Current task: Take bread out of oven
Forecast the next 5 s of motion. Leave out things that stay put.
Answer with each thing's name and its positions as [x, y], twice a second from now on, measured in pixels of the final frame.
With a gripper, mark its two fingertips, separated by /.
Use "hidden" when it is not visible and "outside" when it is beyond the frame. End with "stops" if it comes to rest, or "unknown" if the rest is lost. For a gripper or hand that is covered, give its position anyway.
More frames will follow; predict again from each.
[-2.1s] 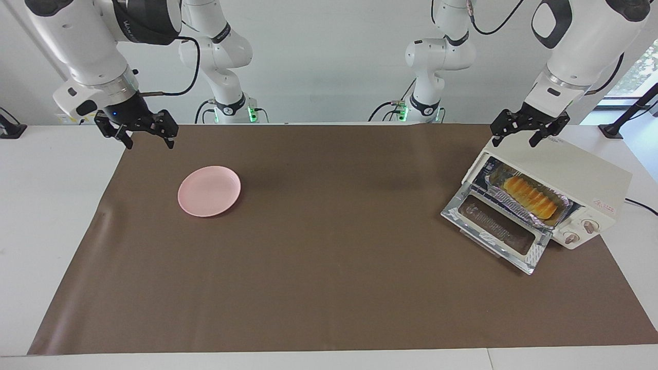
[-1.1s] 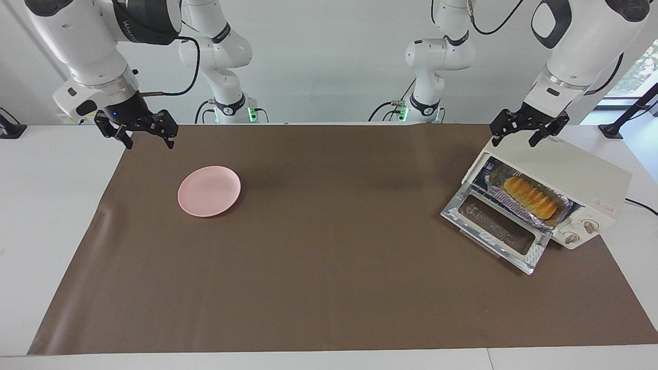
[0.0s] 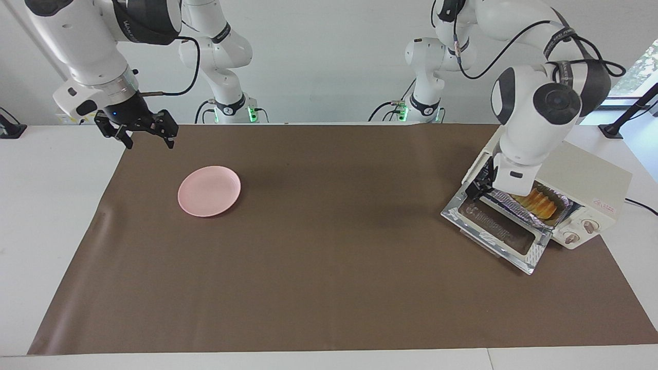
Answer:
golden ridged bread loaf: [529, 197] [529, 197] [529, 197] [529, 197] [529, 197] [529, 197] [529, 197] [529, 197] [529, 200] [528, 205] [525, 212]
robot's left gripper: [474, 202]/[504, 188] [483, 219]/[512, 204] [492, 223]/[518, 206] [499, 224]/[524, 206] [499, 223]/[522, 204] [497, 223]/[519, 204] [496, 222]/[517, 204] [495, 221]/[515, 203] [497, 216]/[509, 205] [502, 211]/[503, 211] [498, 216]/[499, 216]

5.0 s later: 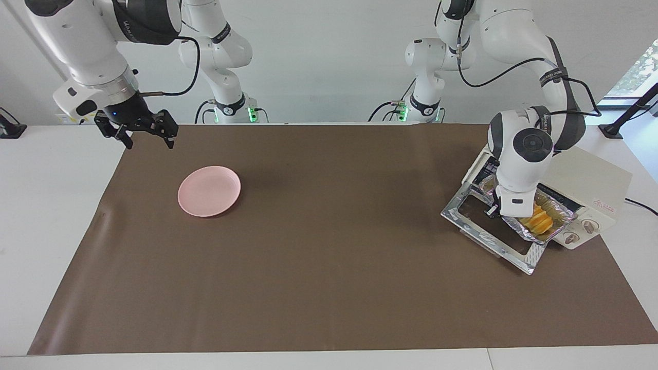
foil tray: [523, 209] [483, 216] [425, 212] [379, 205] [350, 199] [347, 203] [340, 204] [335, 206] stops
golden ridged bread loaf: [526, 212] [483, 221] [424, 216] [378, 210] [350, 205] [346, 210] [340, 210] stops
robot's left gripper: [499, 216]/[499, 215] [457, 221]/[458, 221] [399, 212]/[400, 212] [352, 203]/[353, 203] [323, 199]/[324, 199] [324, 208]/[325, 208] [313, 204]/[313, 204] [311, 208]/[315, 207] [302, 209]/[328, 207] [309, 217]/[338, 213] [334, 218]/[364, 212]

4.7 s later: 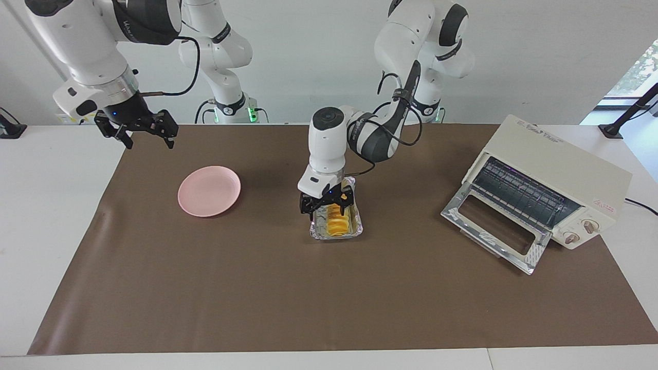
robot's left gripper: [313, 220]/[341, 215] [354, 208]/[385, 202] [424, 183]/[457, 178] [482, 152]/[517, 150] [492, 149]/[527, 149] stops
robot's right gripper: [132, 146]/[170, 146] [132, 146]/[170, 146] [132, 146]/[170, 146] [132, 146]/[170, 146] [132, 146]/[170, 146] [130, 146]/[168, 146] [139, 157]/[177, 156] [203, 180]/[237, 175] [259, 196]/[291, 192] [293, 200]/[322, 197] [298, 208]/[326, 208]

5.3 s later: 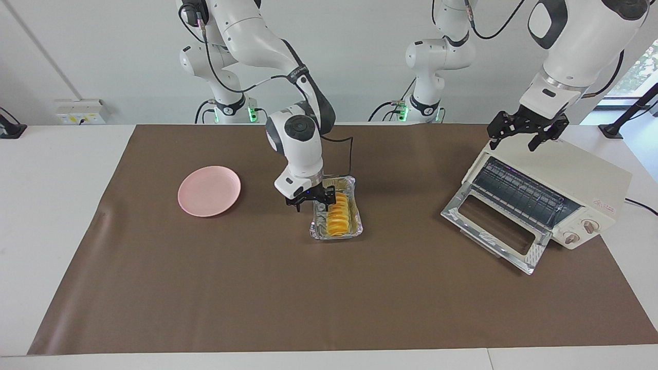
foil tray: [335, 208] [335, 208] [334, 210] [291, 217] [207, 233] [187, 248] [195, 251] stops
golden ridged bread loaf: [337, 213] [337, 213] [335, 216] [295, 224] [214, 242] [195, 256] [202, 257] stops
robot's right gripper: [299, 210]/[325, 209] [307, 211]/[320, 211] [314, 210]/[315, 210] [266, 218]/[266, 218] [183, 234]/[183, 234] [168, 249]/[168, 249] [178, 250]/[179, 250] [178, 246]/[183, 246] [174, 244]/[202, 242] [184, 245]/[213, 244] [192, 245]/[217, 243]

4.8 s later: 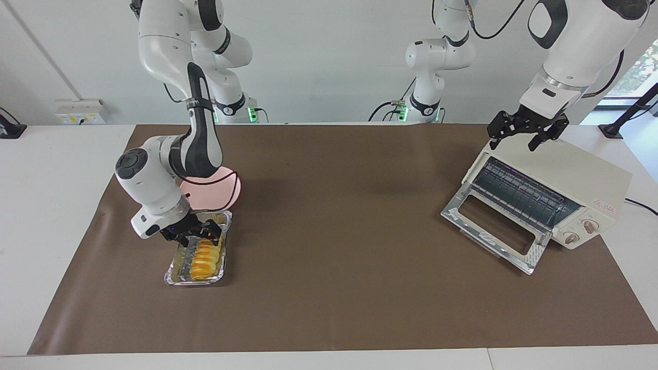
golden ridged bread loaf: [206, 254] [206, 254] [206, 249] [201, 233] [201, 193] [210, 175] [209, 184] [210, 191] stops
robot's right gripper: [187, 244]/[215, 243] [199, 245]/[214, 245] [203, 242]/[210, 242] [193, 216]/[200, 215] [198, 170]/[206, 170] [208, 165]/[214, 165] [206, 176]/[213, 175] [207, 184]/[213, 184] [202, 186]/[222, 184] [187, 180]/[216, 176] [150, 154]/[186, 150]

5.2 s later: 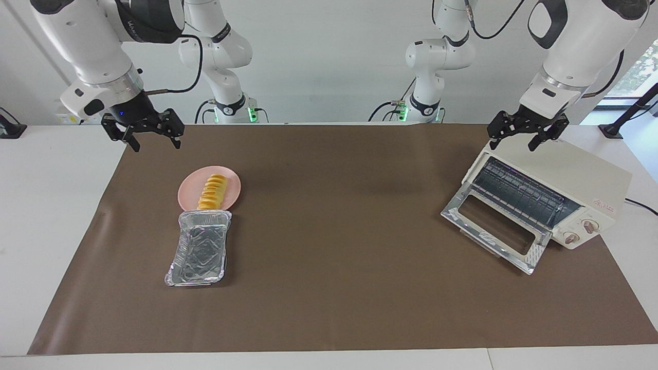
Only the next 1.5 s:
robot's right gripper: [139, 148]/[177, 146] [113, 147]/[152, 147] stops

